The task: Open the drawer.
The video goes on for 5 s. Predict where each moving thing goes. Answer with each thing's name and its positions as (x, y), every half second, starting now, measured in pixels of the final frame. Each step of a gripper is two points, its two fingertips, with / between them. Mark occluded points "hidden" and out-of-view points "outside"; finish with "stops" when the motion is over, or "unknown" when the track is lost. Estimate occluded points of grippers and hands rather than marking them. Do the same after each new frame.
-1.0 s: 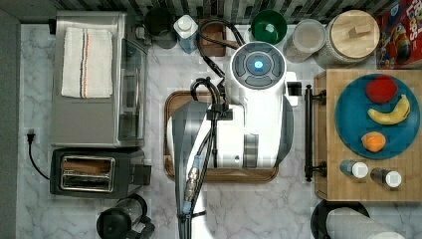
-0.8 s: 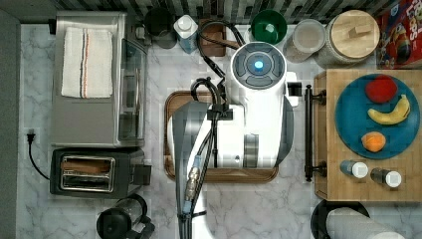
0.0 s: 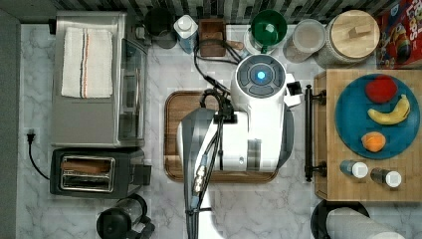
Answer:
wooden drawer with black handle: (353, 135) (353, 135) (353, 135) (353, 135) (353, 135) (353, 135) (353, 135) (353, 135) (349, 135) (325, 135) (302, 135)
gripper: (268, 124)/(238, 109) (291, 126)/(260, 121) (314, 139)/(283, 136) (330, 125)/(298, 122) (326, 121)/(295, 119) (321, 126)/(293, 124) (319, 131)/(291, 129) (318, 130)/(291, 127) (310, 129)/(283, 126) (280, 125)/(253, 123) (247, 124)/(221, 125)

